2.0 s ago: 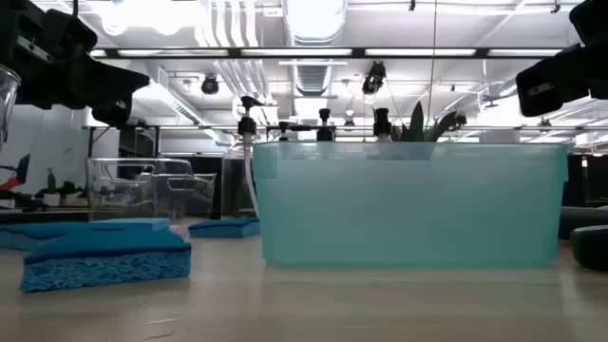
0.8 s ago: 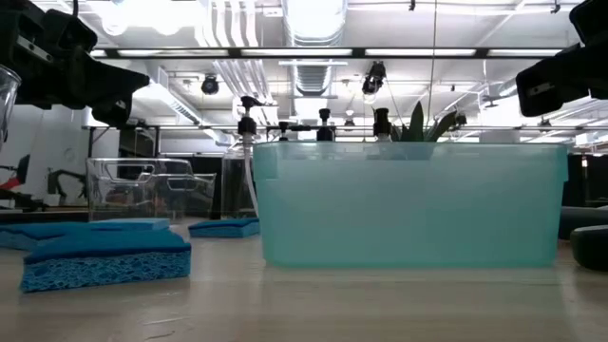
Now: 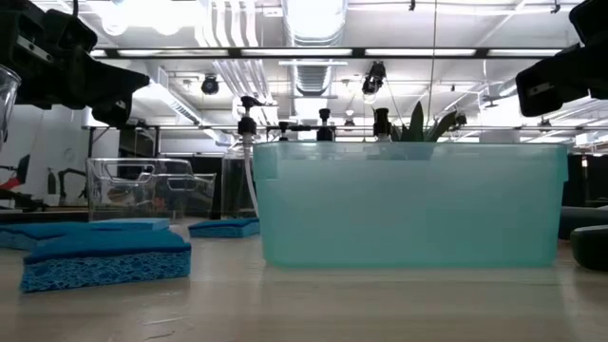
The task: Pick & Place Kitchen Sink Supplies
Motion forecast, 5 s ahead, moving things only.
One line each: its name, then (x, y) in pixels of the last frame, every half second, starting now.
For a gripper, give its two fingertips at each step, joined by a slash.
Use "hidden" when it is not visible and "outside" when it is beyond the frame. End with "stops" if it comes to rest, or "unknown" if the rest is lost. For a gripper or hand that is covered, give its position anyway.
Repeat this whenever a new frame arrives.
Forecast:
clear soap dispenser with black pump: (383, 169) (383, 169) (383, 169) (383, 169) (383, 169) (383, 169) (383, 169) (384, 167) (388, 162) (392, 158) (356, 103)
robot's right gripper: (535, 68)/(535, 68) (486, 39)/(486, 39) (487, 17)/(486, 18) (442, 23)/(449, 48) (374, 55)/(399, 79) (365, 88)/(394, 100) (369, 109)/(396, 117) (375, 119)/(394, 124) (380, 120)/(387, 122) (381, 108)/(389, 110) (360, 56)/(367, 60)

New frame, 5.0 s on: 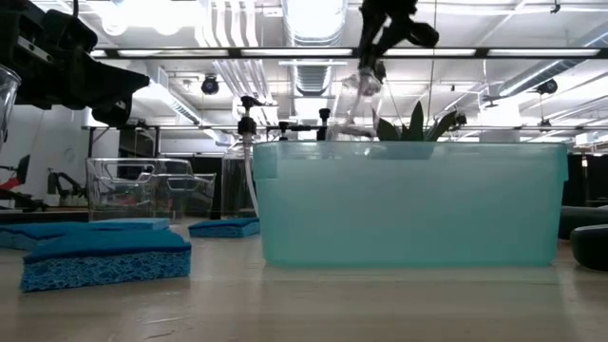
clear soap dispenser with black pump: (356, 103) (339, 65) (321, 42) (299, 23) (267, 13) (241, 2) (251, 3) (260, 4) (265, 3) (288, 1) (288, 1)
robot's left gripper: (144, 97)/(144, 97) (144, 97)/(144, 97) (150, 85)/(150, 85) outside (168, 6)/outside (207, 24)/outside (236, 19)/outside (257, 23)/outside (272, 12)/outside (290, 3)/outside outside
robot's right gripper: (360, 56)/(367, 60) (350, 20)/(357, 27) (344, 6)/(350, 14) outside outside outside outside outside stops

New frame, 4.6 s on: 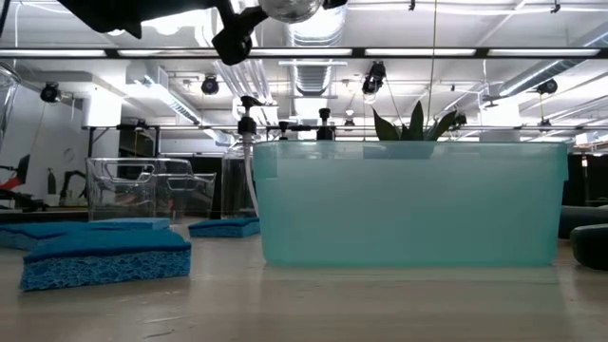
clear soap dispenser with black pump: (293, 1) (287, 1) (275, 3) (237, 15) (187, 68) (161, 113) (143, 148) (142, 166) (146, 172) (152, 175) (155, 177)
robot's left gripper: (290, 0)/outside outside outside (231, 23)/outside (178, 70)/(201, 58) (154, 117)/(182, 114) (138, 144)/(168, 144) (138, 165)/(167, 166) (138, 172)/(171, 172) (135, 172)/(173, 169) (127, 176)/(164, 170)

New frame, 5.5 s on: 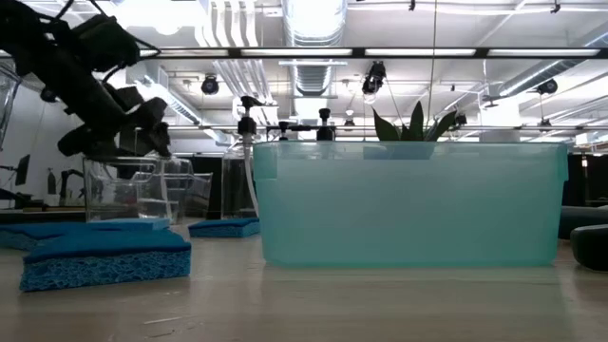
clear soap dispenser with black pump: (247, 163) (247, 163) (247, 163) (247, 163) (247, 163) (247, 162) (240, 147) (210, 105) (168, 95) (146, 131) (124, 168)
robot's left gripper: (133, 167)/(166, 155) (194, 105)/(208, 63) (226, 76)/(246, 41) (238, 107)/(266, 85) (240, 121)/(264, 106) (247, 116)/(256, 110) (247, 94)/(254, 88) (215, 52)/(222, 45) (166, 44)/(173, 39) (151, 51)/(157, 49) (141, 82)/(147, 80)

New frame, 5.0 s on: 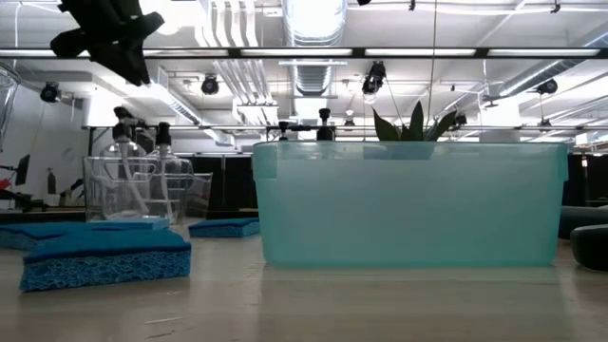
clear square soap dispenser with black pump: (283, 171) (283, 171) (283, 171) (283, 171) (283, 171) (283, 171) (283, 171) (283, 171) (280, 171) (276, 167) (270, 157)
robot's left gripper: (141, 82)/(147, 80) (156, 70)/(162, 67) (218, 49)/(234, 31) (251, 70)/(270, 52) (267, 101)/(288, 87) (275, 122)/(297, 112) (273, 129)/(295, 121) (274, 129)/(289, 124) (277, 129)/(284, 127) (273, 125)/(279, 123) (267, 110)/(273, 108)

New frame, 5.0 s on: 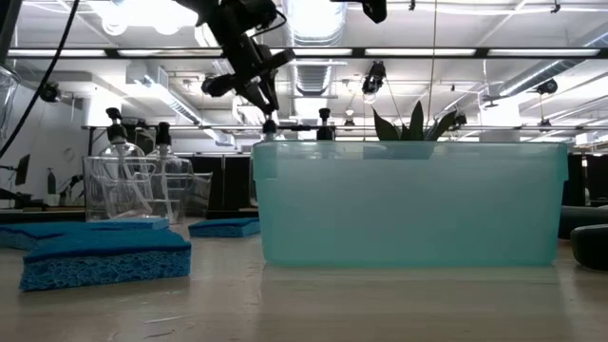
clear soap dispenser with black pump: (164, 177) (164, 177) (164, 177) (164, 177) (164, 177) (163, 177) (158, 177) (151, 177) (148, 179) (146, 183) (145, 185)
clear soap dispenser with black pump: (122, 168) (122, 168) (122, 168) (122, 168) (123, 169) (124, 170) (125, 174) (125, 177) (124, 181) (121, 186) (120, 188)
clear square soap dispenser with black pump: (270, 157) (254, 129) (219, 112) (182, 104) (174, 128) (173, 160) (173, 173) stops
robot's left gripper: (267, 110)/(273, 108) (248, 82)/(254, 79) (214, 66)/(220, 63) (179, 57)/(186, 55) (164, 74)/(172, 74) (164, 107)/(172, 107) (161, 119)/(170, 118) (152, 123)/(162, 123) (141, 109)/(159, 109) (148, 89)/(169, 85) (174, 71)/(192, 60)

